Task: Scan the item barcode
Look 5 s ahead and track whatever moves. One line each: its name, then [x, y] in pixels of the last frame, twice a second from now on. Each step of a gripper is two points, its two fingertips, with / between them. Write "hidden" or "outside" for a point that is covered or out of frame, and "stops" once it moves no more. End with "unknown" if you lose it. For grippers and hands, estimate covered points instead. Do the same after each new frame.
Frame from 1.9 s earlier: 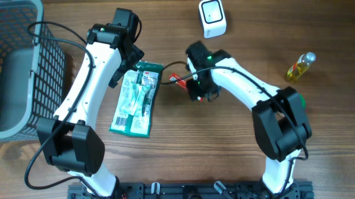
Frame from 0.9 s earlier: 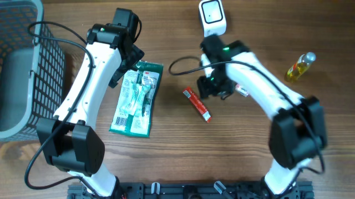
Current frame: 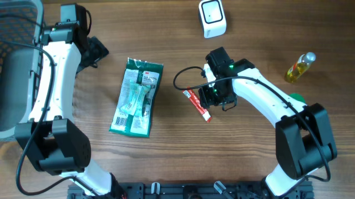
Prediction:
red stick packet: [197, 104] [197, 104] [197, 104] [197, 105] [202, 96] [190, 122] [185, 137] hidden hidden hidden hidden
robot's right gripper: [202, 104]/[217, 102] [205, 111]/[214, 109] [203, 111]/[209, 109] [205, 112]/[210, 110] [210, 99]/[210, 99] [205, 124]/[205, 123] [202, 140]/[202, 140] [214, 64]/[214, 64] [215, 28]/[215, 28] [227, 15]/[227, 15] [219, 34]/[219, 34]

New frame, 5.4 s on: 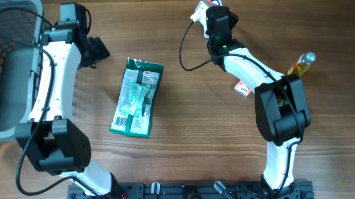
red stick packet: [221, 7] [227, 27] [232, 45] [234, 48] stops
small light teal packet: [136, 99] [136, 99] [136, 99] [136, 99] [137, 99] [138, 98] [164, 93] [189, 88] stops
robot's right gripper: [225, 12]/[225, 12] [231, 35]/[232, 34] [244, 48]/[244, 48] [214, 73]/[235, 73] [139, 95]/[153, 93] [142, 98]/[142, 98] [192, 88]/[197, 89] [190, 81]/[190, 81] [178, 84]/[178, 85] [191, 86]/[191, 86] [185, 76]/[189, 76]

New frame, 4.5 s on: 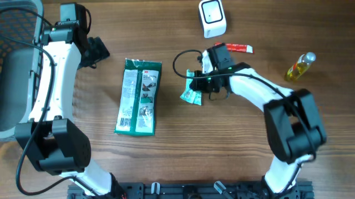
small light teal packet: [192, 88] [191, 88] [191, 87] [190, 87] [190, 86] [189, 86] [188, 87] [195, 83] [204, 94] [214, 79] [235, 23]
robot's right gripper: [191, 86]/[191, 86] [185, 76]/[189, 76] [197, 96]/[202, 97] [202, 90]/[208, 91] [205, 97]/[207, 97] [206, 87]/[214, 90] [196, 89]/[206, 93] [207, 86]/[207, 86] [216, 95]/[217, 95] [230, 71]/[230, 71] [244, 19]/[245, 18]

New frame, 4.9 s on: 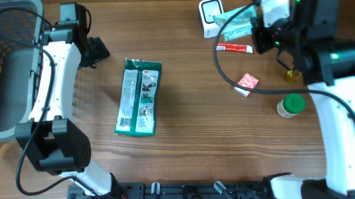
small light teal packet: [235, 23] hidden hidden [215, 7] hidden [224, 95] [224, 95] [224, 95] [224, 95] [226, 96] [230, 98]
small pink box: [246, 85] [246, 85] [246, 85] [246, 85] [247, 85] [247, 85] [247, 85] [248, 86] [249, 89] [251, 90] [254, 90]
robot's right gripper: [253, 20]/[254, 20] outside [219, 0]/outside [217, 16]/[217, 16] [228, 68]/[229, 68] [227, 60]/[237, 57] [228, 38]/[230, 38] [234, 55]/[234, 55] [228, 68]/[230, 68] [210, 91]/[215, 90] [209, 82]/[216, 81]

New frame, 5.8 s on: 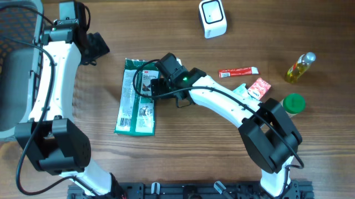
large green 3M package: [139, 97] [144, 98] [155, 100] [160, 100] [160, 99] [159, 98] [160, 99] [184, 57] [193, 10] [190, 4] [197, 1]
robot's left gripper: [74, 63]/[100, 51] [119, 95]/[119, 95] [141, 100]/[142, 100] [144, 100]/[145, 100] [144, 102]/[146, 102] [145, 102]/[147, 101] [103, 70]/[127, 63] stops
robot's right gripper: [154, 90]/[179, 88] [167, 84]/[190, 88] [168, 98]/[190, 102] [160, 103]/[173, 111] [155, 101]/[166, 104] [157, 107]/[159, 107] [159, 107]/[160, 107] [192, 60]/[192, 60] [196, 9]/[196, 9] [196, 8]/[196, 7] [197, 0]/outside

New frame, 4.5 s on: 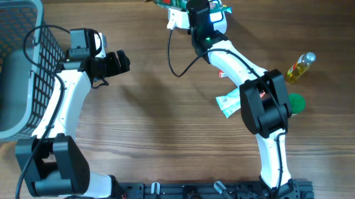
large green 3M package: [190, 4] [197, 1] [190, 8] [207, 42] [224, 75] [234, 95] stops
robot's right gripper: [196, 8]/[196, 7] [197, 0]/outside [198, 15]/[198, 15] [199, 11]/[199, 10] [227, 91]/[227, 91] [232, 90]/[260, 92] [220, 44]/[246, 48] [237, 18]/[269, 25] [306, 73]/[345, 80] [288, 103]/[332, 98] [254, 103]/[284, 100]

